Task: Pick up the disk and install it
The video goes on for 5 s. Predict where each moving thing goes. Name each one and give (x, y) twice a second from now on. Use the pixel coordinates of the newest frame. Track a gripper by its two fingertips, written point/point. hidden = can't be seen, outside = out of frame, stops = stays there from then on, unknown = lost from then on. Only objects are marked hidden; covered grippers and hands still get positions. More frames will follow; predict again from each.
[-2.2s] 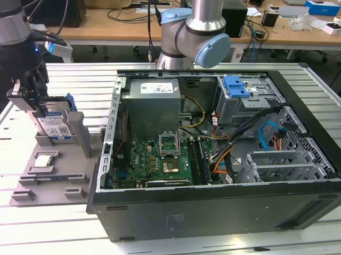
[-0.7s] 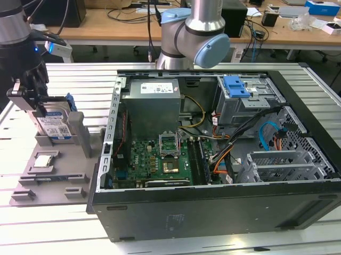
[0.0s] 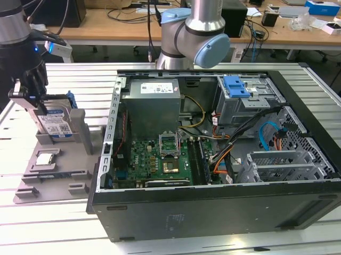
hard disk in blue caddy: (55, 118) (55, 118) (55, 118) (55, 118) (54, 114) (52, 111) (51, 106) (48, 100) (46, 95) (43, 88) (40, 80)
gripper: (46, 106)/(43, 114) (46, 106)/(42, 113) (46, 106)/(42, 113) (45, 106)/(42, 113) (44, 102)/(40, 109) (42, 98)/(38, 105) (40, 93)/(36, 100) (37, 87)/(33, 94) (35, 82)/(31, 89) (31, 75)/(27, 82) (28, 67)/(23, 74)

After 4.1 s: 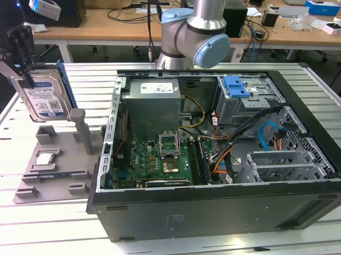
hard disk in blue caddy: (45, 94) (42, 86) (39, 79) (36, 72) (33, 65) (30, 57) (27, 48) (24, 40) (21, 32) (18, 24) (15, 16)
gripper: (34, 80)/(30, 88) (31, 73)/(26, 81) (27, 66)/(23, 73) (22, 54)/(17, 62) (18, 47)/(13, 54) (14, 37)/(8, 44) (10, 29)/(3, 35) (5, 19)/outside (0, 9)/outside outside outside

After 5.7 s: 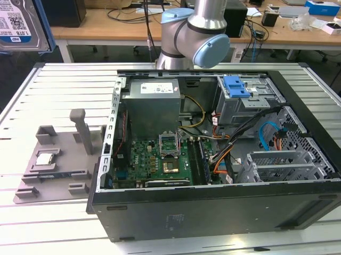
hard disk in blue caddy: (12, 9) (12, 8) (14, 9) (25, 11) (38, 12) (53, 13) (72, 13) (87, 13) (99, 13) (110, 14) (121, 14)

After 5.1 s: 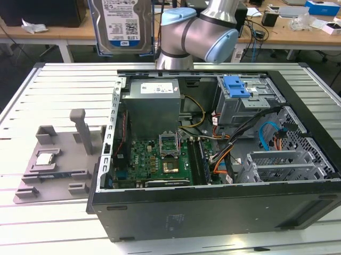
hard disk in blue caddy: (124, 14) (136, 14) (147, 14) (159, 15) (169, 15) (176, 18) (182, 22) (188, 25) (192, 27) (194, 29) (195, 31)
gripper: outside outside outside outside outside outside/(169, 2) (172, 2)/(174, 8) (181, 5)/(183, 11) (186, 8)/(188, 14) (187, 10)/(189, 16) (188, 12)/(190, 19)

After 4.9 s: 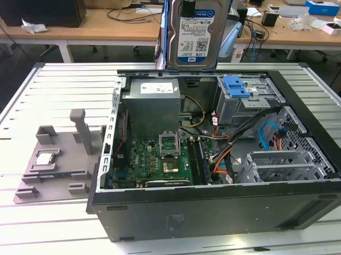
hard disk in blue caddy: (195, 31) (196, 33) (197, 35) (198, 37) (198, 39) (199, 41) (200, 43) (201, 44) (202, 46) (203, 48) (203, 50)
gripper: (187, 12)/(190, 18) (188, 14)/(191, 20) (189, 16)/(191, 22) (189, 18)/(192, 24) (190, 20)/(193, 27) (191, 22)/(194, 29) (191, 23)/(194, 31) (192, 25)/(195, 33) (193, 27)/(196, 35) (193, 30)/(197, 38) (194, 31)/(197, 40)

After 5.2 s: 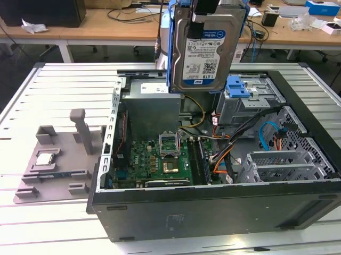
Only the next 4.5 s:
hard disk in blue caddy: (204, 51) (205, 53) (206, 55) (207, 57) (208, 60) (209, 63) (211, 68) (213, 73) (214, 77) (216, 80)
gripper: (194, 32)/(198, 40) (195, 34)/(198, 42) (196, 36)/(199, 45) (196, 39)/(200, 47) (197, 41)/(201, 50) (198, 44)/(202, 54) (200, 49)/(204, 59) (201, 54)/(206, 64) (203, 57)/(207, 68) (204, 62)/(209, 73)

